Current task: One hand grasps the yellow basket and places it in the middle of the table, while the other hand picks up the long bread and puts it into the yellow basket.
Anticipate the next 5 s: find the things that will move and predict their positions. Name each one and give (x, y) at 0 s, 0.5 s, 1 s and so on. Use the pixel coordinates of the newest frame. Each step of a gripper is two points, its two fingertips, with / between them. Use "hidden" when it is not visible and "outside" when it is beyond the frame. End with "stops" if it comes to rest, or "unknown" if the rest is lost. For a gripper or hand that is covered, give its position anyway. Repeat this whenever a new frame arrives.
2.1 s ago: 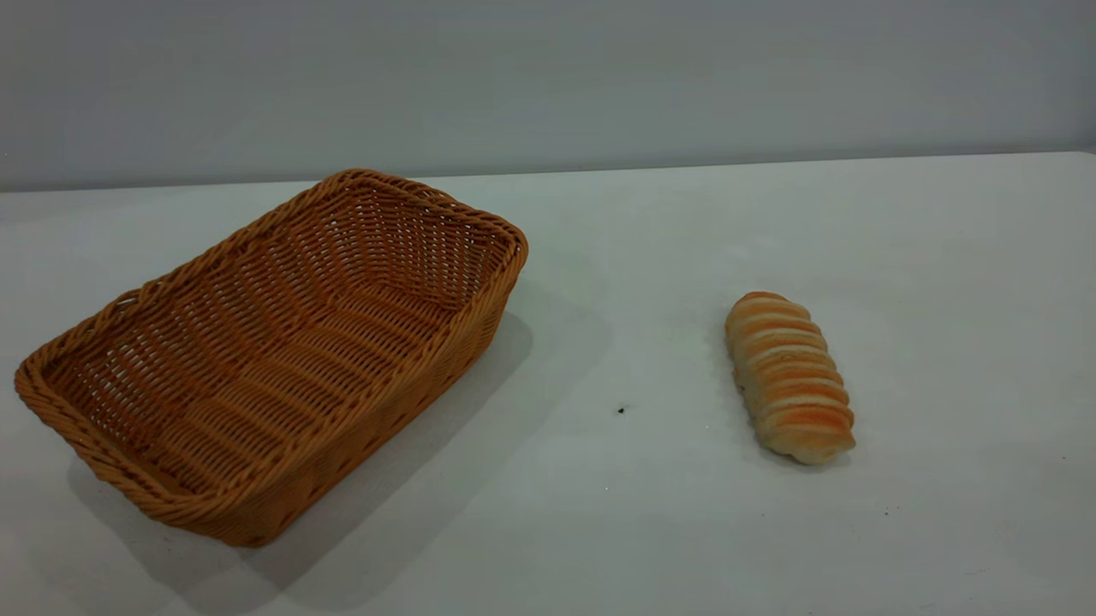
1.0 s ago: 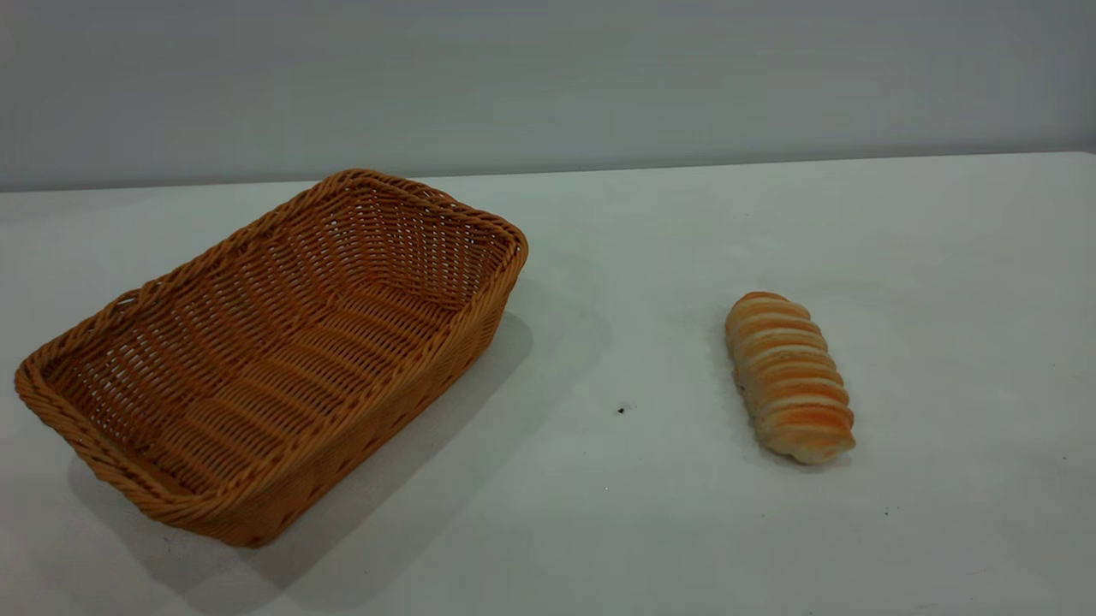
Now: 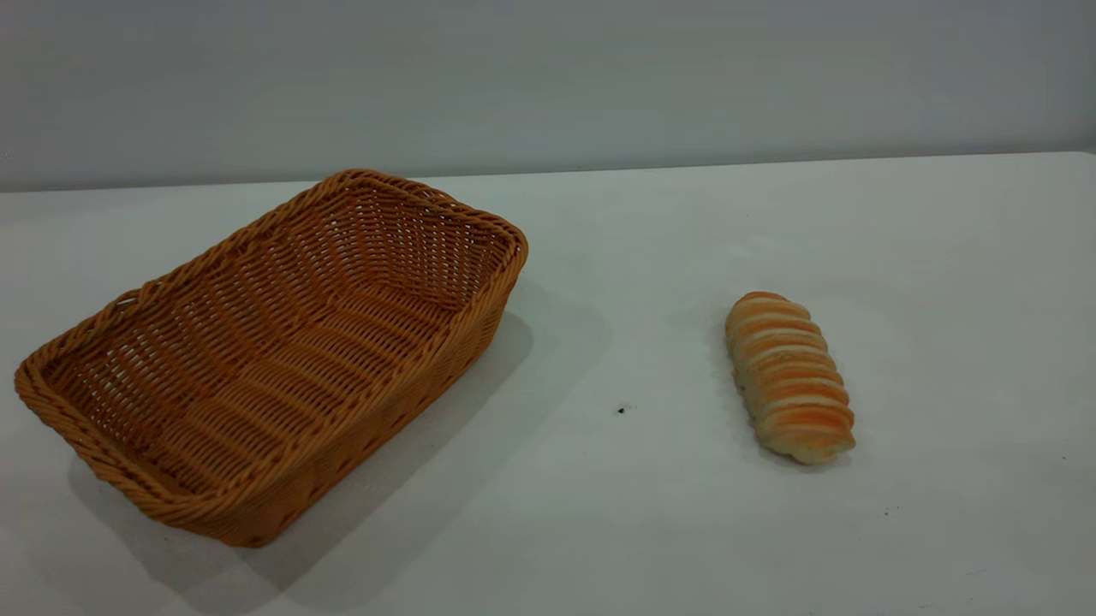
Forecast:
yellow-brown wicker basket: (276, 356) (276, 356) (276, 356) (276, 356) (276, 356) (276, 356) (276, 356) (276, 356) (282, 356) (323, 362) (367, 379)
robot's left gripper: outside outside outside outside outside outside outside/(8, 332) (11, 432)/(102, 382) (64, 488)/(142, 436) (111, 456)/(126, 446) (181, 403)/(195, 400)

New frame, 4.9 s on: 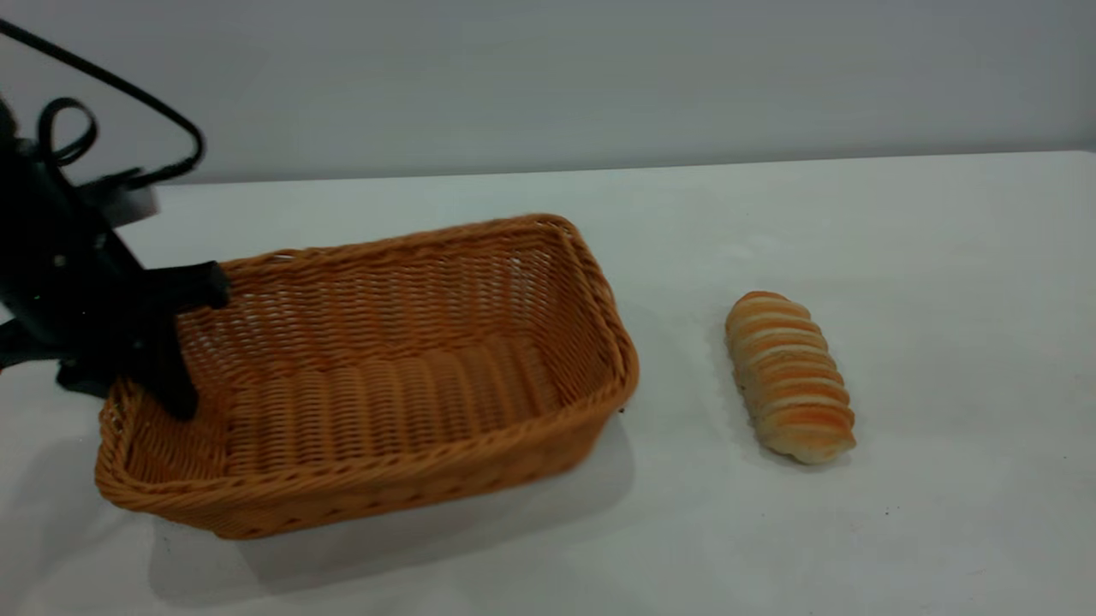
long ridged bread: (789, 376) (789, 376) (789, 376) (789, 376) (789, 376) (789, 376) (789, 376) (786, 375) (777, 333) (731, 208) (586, 254)
robot's left gripper: (165, 412)/(179, 408) (196, 380)/(209, 379) (170, 391)/(222, 384) (94, 313)/(157, 307) outside/(64, 151) outside outside stops
robot's right gripper: outside outside outside outside outside (1009, 89)/(1054, 87) (817, 300)/(858, 285) (776, 375)/(813, 362) (784, 365)/(786, 365) (770, 150)/(772, 150) (590, 196)/(592, 196)

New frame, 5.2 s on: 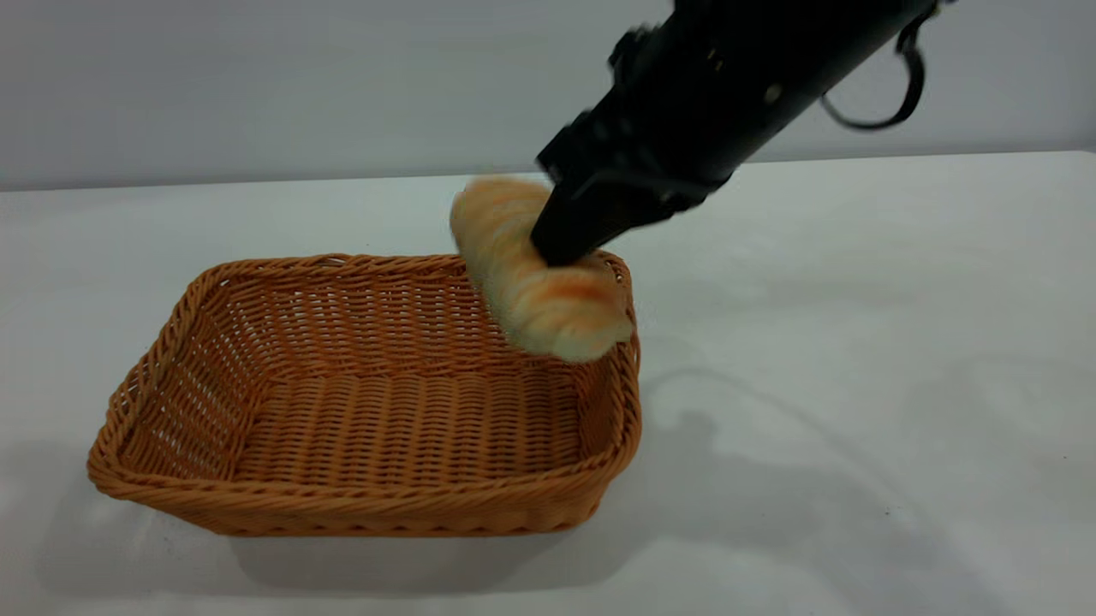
long ridged bread: (539, 269) (548, 404) stops
robot's right gripper: (556, 241)/(562, 238) (535, 239)/(573, 226) (675, 187)/(716, 172) outside outside outside outside outside outside outside outside

